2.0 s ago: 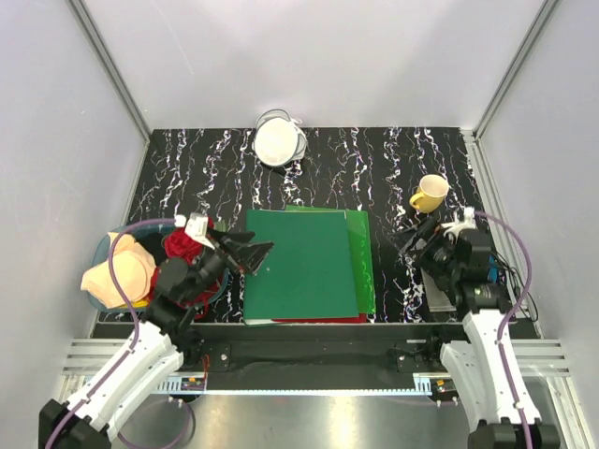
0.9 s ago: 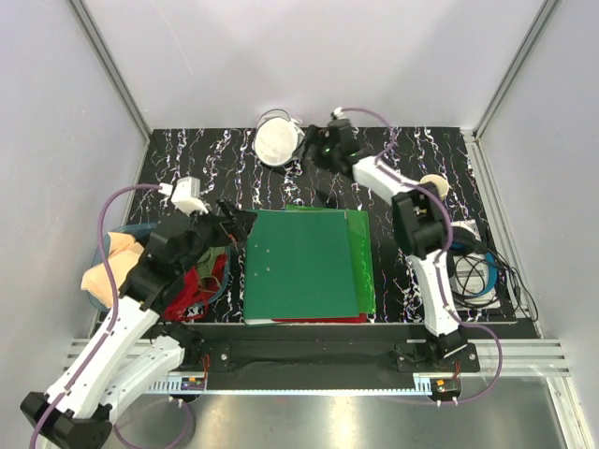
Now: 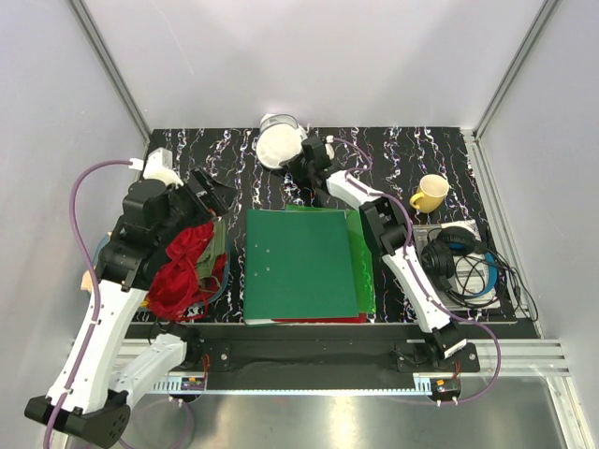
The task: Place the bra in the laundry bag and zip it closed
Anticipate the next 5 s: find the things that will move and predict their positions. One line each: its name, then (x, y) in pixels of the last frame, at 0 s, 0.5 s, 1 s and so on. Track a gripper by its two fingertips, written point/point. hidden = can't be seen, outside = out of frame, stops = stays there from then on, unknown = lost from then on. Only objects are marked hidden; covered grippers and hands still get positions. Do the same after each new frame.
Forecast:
white mesh laundry bag: (282, 142) (303, 141) (311, 154) (311, 149) (311, 147) (307, 148) (300, 149) (299, 171) (298, 181) stops
robot's left gripper: (208, 202)/(236, 190) (214, 198)/(241, 184) (253, 184)/(268, 170) (286, 180)/(297, 165) (301, 177)/(311, 158) (302, 170)/(302, 170) (276, 156)/(276, 156) (276, 169)/(276, 169) (250, 189)/(276, 175) (173, 235)/(200, 212) (134, 282)/(151, 252)
robot's right gripper: (282, 166)/(282, 166) (293, 134)/(293, 134) (302, 150)/(302, 150) (311, 133)/(311, 133) (308, 133)/(308, 133) (308, 137)/(308, 137) (340, 132)/(338, 135) (362, 125)/(359, 147) (334, 185)/(356, 201) (335, 209)/(364, 214) (320, 221)/(346, 223)

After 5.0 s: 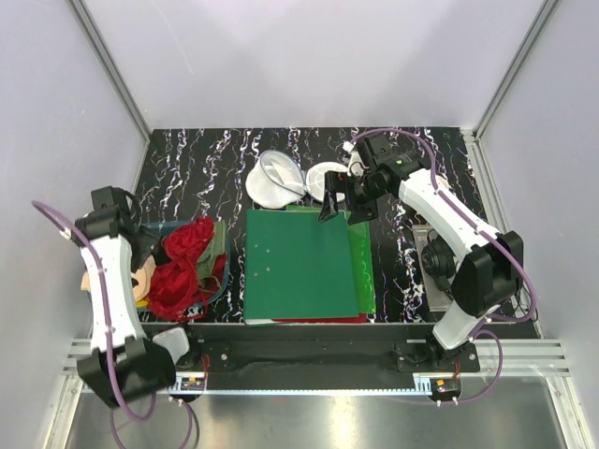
peach bra: (119, 272) (119, 272) (119, 272) (119, 271) (122, 264) (131, 239) (139, 215) (213, 183) (265, 187) (273, 187) (278, 188)
robot's left gripper: (136, 282)/(153, 252) (102, 285)/(123, 259) (105, 296)/(128, 269) (104, 293)/(128, 267) (109, 287)/(117, 276) (117, 271)/(117, 271) (118, 212)/(118, 212) (195, 179)/(195, 179) (250, 184)/(250, 184) (257, 184)/(257, 183) (261, 185)/(261, 185)
robot's right gripper: (321, 220)/(347, 223) (320, 230)/(346, 231) (314, 234)/(339, 235) (313, 240)/(339, 242) (313, 241)/(338, 243) (312, 242)/(337, 244) (312, 240)/(337, 242) (299, 212)/(324, 220) (280, 202)/(299, 217) (274, 208)/(292, 226) (275, 192)/(291, 210)

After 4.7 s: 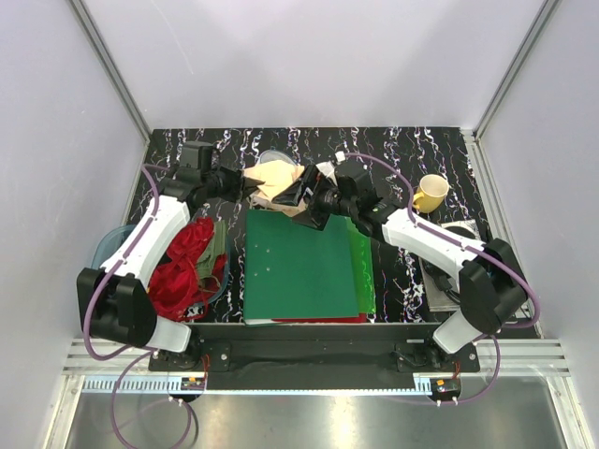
peach bra: (276, 186) (279, 190) (283, 193) (302, 204) (311, 222) (315, 218) (314, 204) (316, 204) (317, 217) (311, 208) (305, 198)
robot's left gripper: (261, 183)/(261, 183) (268, 191)/(268, 191) (270, 205)/(272, 197) (262, 192)/(283, 175) (287, 205)/(305, 199) (307, 221)/(309, 220) (306, 203)/(306, 203) (268, 191)/(290, 188) (280, 203)/(301, 199) (311, 215)/(325, 207) (319, 208)/(319, 207)
robot's right gripper: (274, 200)/(292, 218) (275, 186)/(292, 204) (288, 191)/(291, 193) (317, 196)/(317, 196) (324, 211)/(324, 211) (318, 207)/(331, 210) (321, 210)/(333, 219) (330, 207)/(330, 207) (331, 220)/(331, 220) (330, 219)/(330, 219) (326, 211)/(329, 217)

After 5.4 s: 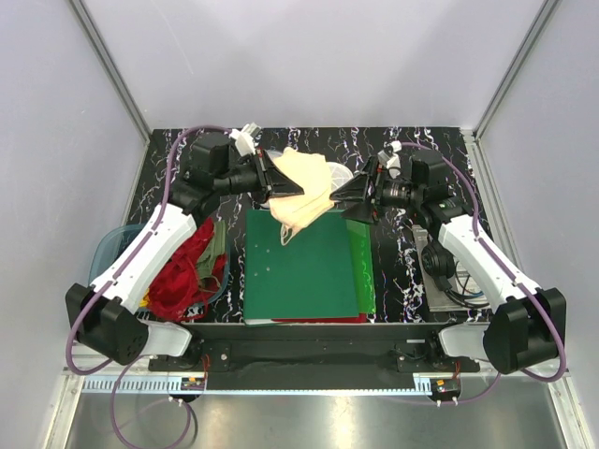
peach bra: (302, 189) (304, 179) (307, 185) (308, 197) (315, 202) (331, 229) (339, 245) (330, 256) (322, 244) (303, 210) (284, 186)
robot's left gripper: (302, 190)/(302, 190) (302, 175)/(302, 174) (310, 183)/(310, 183) (311, 198)/(311, 197) (289, 215)/(310, 203) (279, 223)/(298, 217) (298, 239)/(309, 232) (315, 246)/(322, 238) (310, 229)/(310, 229) (288, 202)/(288, 202) (271, 179)/(272, 178)
robot's right gripper: (331, 196)/(341, 214) (316, 177)/(321, 203) (310, 171)/(312, 200) (310, 172)/(309, 190) (313, 184)/(313, 184) (325, 213)/(325, 213) (328, 229)/(328, 229) (317, 239)/(317, 239) (311, 226)/(316, 235) (350, 172)/(368, 193) (310, 191)/(326, 213)

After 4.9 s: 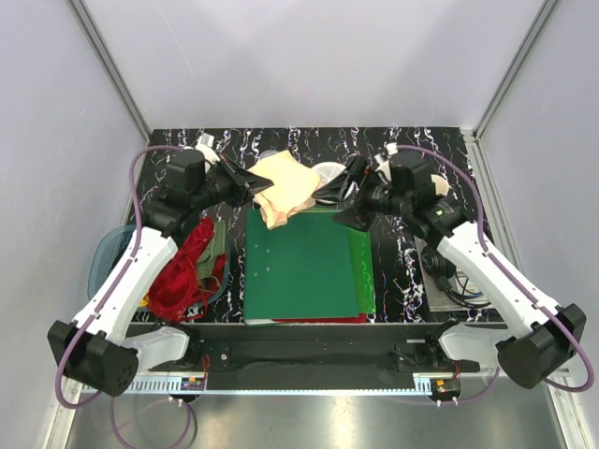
peach bra: (285, 187) (283, 183) (277, 192) (283, 191) (310, 157) (315, 183) (316, 208) (311, 213) (304, 201) (303, 198) (309, 194)
robot's left gripper: (271, 183)/(271, 182) (270, 181)/(271, 180) (265, 189)/(265, 188) (265, 205)/(271, 197) (258, 194)/(278, 177) (269, 191)/(287, 174) (300, 211)/(309, 202) (303, 203)/(303, 202) (290, 199)/(290, 199) (290, 192)/(290, 191) (300, 190)/(300, 189)
robot's right gripper: (316, 194)/(332, 215) (294, 182)/(306, 205) (288, 186)/(294, 201) (290, 185)/(290, 185) (322, 153)/(322, 153) (323, 177)/(323, 177) (317, 206)/(317, 206) (317, 203)/(333, 217) (333, 200)/(353, 216) (312, 193)/(330, 212) (300, 173)/(311, 193)

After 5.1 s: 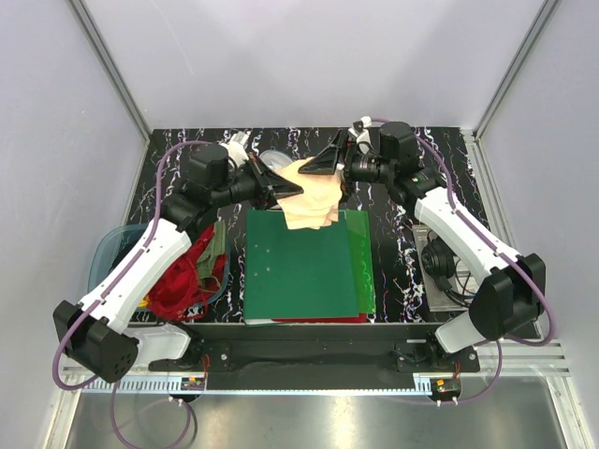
peach bra: (310, 194) (308, 200) (312, 182) (307, 165) (302, 153) (294, 178) (292, 182) (290, 179) (286, 176) (284, 179) (290, 186)
robot's left gripper: (302, 190)/(302, 190) (300, 198)/(305, 192) (256, 198)/(276, 179) (253, 177)/(275, 166) (260, 174)/(261, 174) (261, 172)/(261, 172) (281, 178)/(281, 178) (282, 193)/(289, 191) (242, 178)/(250, 173) (256, 195)/(261, 191) (258, 197)/(270, 188)
robot's right gripper: (299, 171)/(309, 190) (301, 179)/(301, 179) (311, 165)/(311, 165) (311, 141)/(311, 141) (300, 142)/(300, 142) (291, 168)/(291, 168) (289, 171)/(289, 171) (283, 164)/(283, 164) (277, 171)/(277, 171) (278, 177)/(278, 177) (277, 178)/(277, 178)

